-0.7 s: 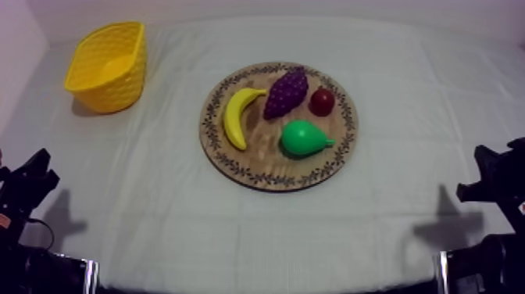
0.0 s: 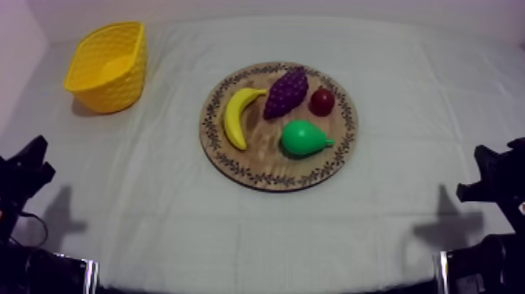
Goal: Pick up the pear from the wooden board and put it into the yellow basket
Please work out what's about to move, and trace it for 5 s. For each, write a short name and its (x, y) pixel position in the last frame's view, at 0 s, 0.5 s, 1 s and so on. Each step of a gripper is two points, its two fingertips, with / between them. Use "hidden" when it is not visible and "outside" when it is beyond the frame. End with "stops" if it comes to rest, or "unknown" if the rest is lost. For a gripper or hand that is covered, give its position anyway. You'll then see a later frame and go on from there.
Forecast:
robot's left gripper: (44, 143)/(45, 143) (59, 37)/(60, 37) outside (215, 26)/(215, 27) (218, 50)/(221, 56) (200, 61)/(204, 71) (203, 59)/(215, 107) (212, 65)/(224, 128) (248, 89)/(260, 149) (277, 112)/(290, 164) (298, 119)/(315, 166)

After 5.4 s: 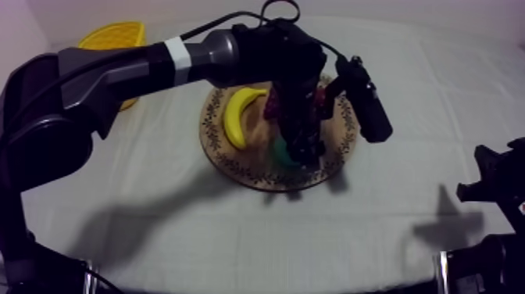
green pear: (295, 150) (287, 120) hidden (107, 15) (110, 31) (115, 50) (120, 70) stops
robot's left gripper: (290, 132)/(305, 166) (279, 99)/(299, 133) outside/(213, 2) (108, 3)/(134, 15) (94, 44)/(118, 52) (99, 55)/(123, 61) (84, 41)/(101, 43) (37, 37)/(39, 37) (22, 92)/(22, 92) (29, 144)/(29, 144) (48, 158)/(48, 158)

